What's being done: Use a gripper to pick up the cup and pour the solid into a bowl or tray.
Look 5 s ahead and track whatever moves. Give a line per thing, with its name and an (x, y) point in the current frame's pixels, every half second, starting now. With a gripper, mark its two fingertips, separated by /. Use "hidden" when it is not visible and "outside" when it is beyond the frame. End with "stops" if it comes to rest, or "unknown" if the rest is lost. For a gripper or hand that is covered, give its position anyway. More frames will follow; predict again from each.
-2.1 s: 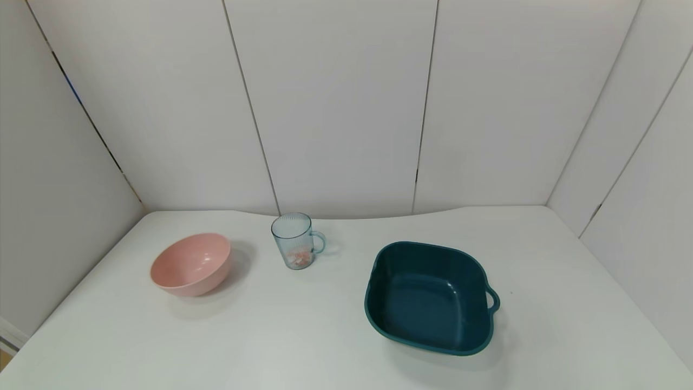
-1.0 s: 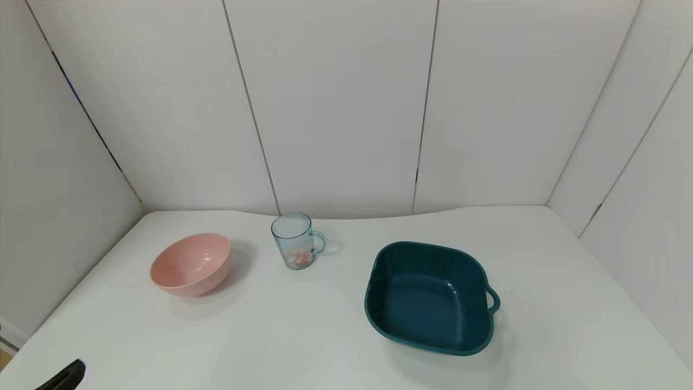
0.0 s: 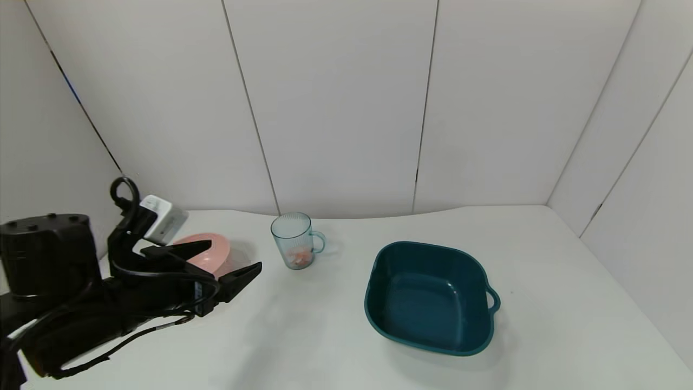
robot's left gripper: (206, 245)/(256, 265) (238, 253)/(282, 268) (255, 261)/(295, 274) (258, 250)/(297, 262) (265, 247)/(303, 257) (269, 242)/(306, 251) (274, 234)/(310, 243) (277, 231)/(313, 240) (282, 232)/(315, 241) stops

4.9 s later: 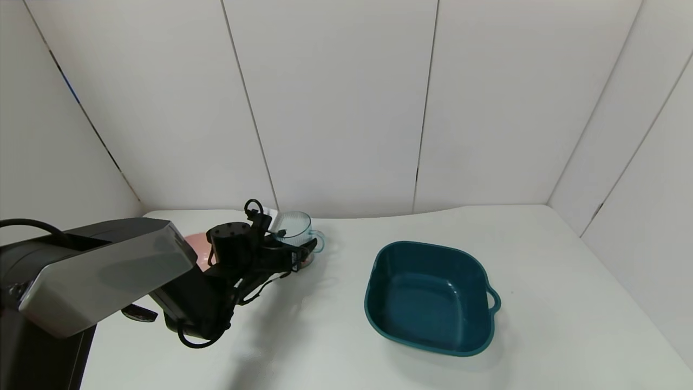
clear blue cup with handle: (296, 239) (295, 234) (307, 217) (330, 213) (352, 209) (370, 206) hidden hidden hidden hidden (381, 236)
small pink and white pieces: (300, 257) (298, 252) (307, 237) hidden hidden hidden hidden hidden hidden hidden hidden
robot's left gripper: (284, 233)/(312, 240) (282, 228)/(310, 235) (293, 208)/(323, 219) (318, 193)/(349, 209) (340, 194)/(369, 215) (351, 198)/(377, 225) (355, 199)/(376, 230) (366, 209)/(383, 243) (368, 213)/(381, 250) (369, 212)/(375, 251) (376, 213)/(377, 253)

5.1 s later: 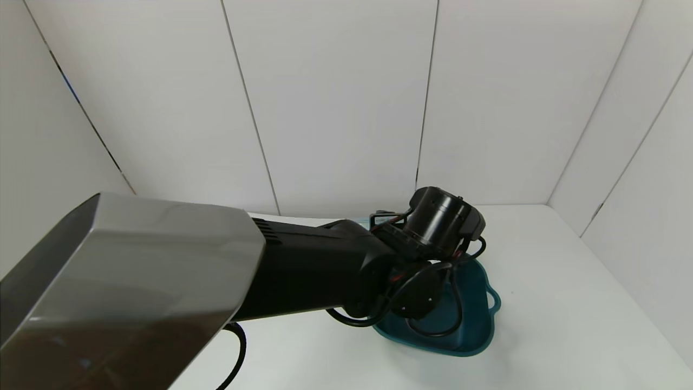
clear blue cup with handle: (381, 236) (383, 237) (385, 238) (385, 239) (384, 239) (384, 239) (384, 238) (383, 233) (381, 225) (378, 217) hidden
small pink and white pieces: hidden hidden (362, 232) (364, 234) (368, 242) hidden hidden hidden hidden (427, 311) (427, 311)
robot's left gripper: (377, 213)/(377, 253) (383, 215)/(379, 255) (389, 216)/(380, 256) (391, 215)/(378, 254) (392, 217)/(375, 255) (395, 216)/(375, 254) (397, 216)/(376, 254) (398, 212)/(379, 250) (398, 210)/(381, 249) (387, 197)/(375, 238) (350, 169)/(350, 213)

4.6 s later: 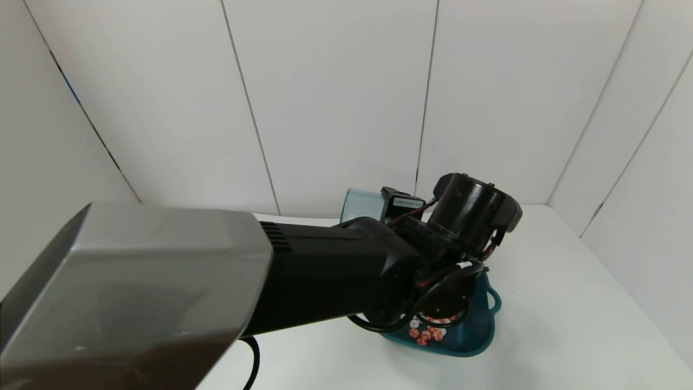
clear blue cup with handle: (378, 216) hidden hidden (336, 224) (323, 223) (323, 218) (320, 215) (316, 220) (312, 231) (309, 241) (309, 248)
robot's left gripper: (382, 191)/(372, 233) (344, 168)/(346, 212) (323, 181)/(342, 219) (319, 202)/(351, 228) (302, 205)/(339, 222) (306, 202)/(343, 213) (297, 209)/(333, 216) (297, 218)/(332, 223) (291, 224)/(325, 227) (290, 237)/(322, 239) (290, 243)/(323, 245)

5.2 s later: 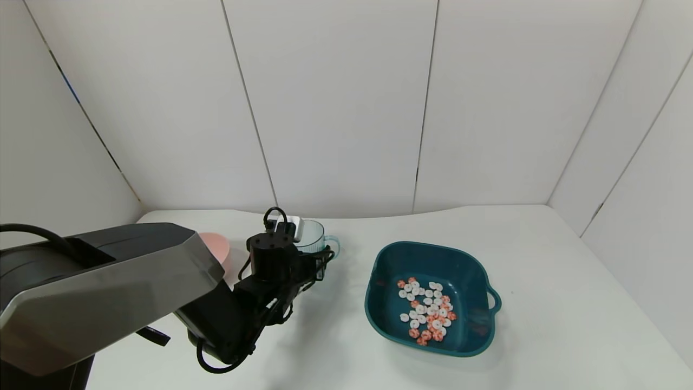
robot's left gripper: (291, 245)/(323, 247) (291, 247)/(323, 248) (288, 247)/(326, 249) (284, 248)/(325, 251) (278, 247)/(322, 253) (258, 234)/(309, 241) (214, 219)/(276, 231) (128, 236)/(199, 262) outside/(68, 311) outside outside

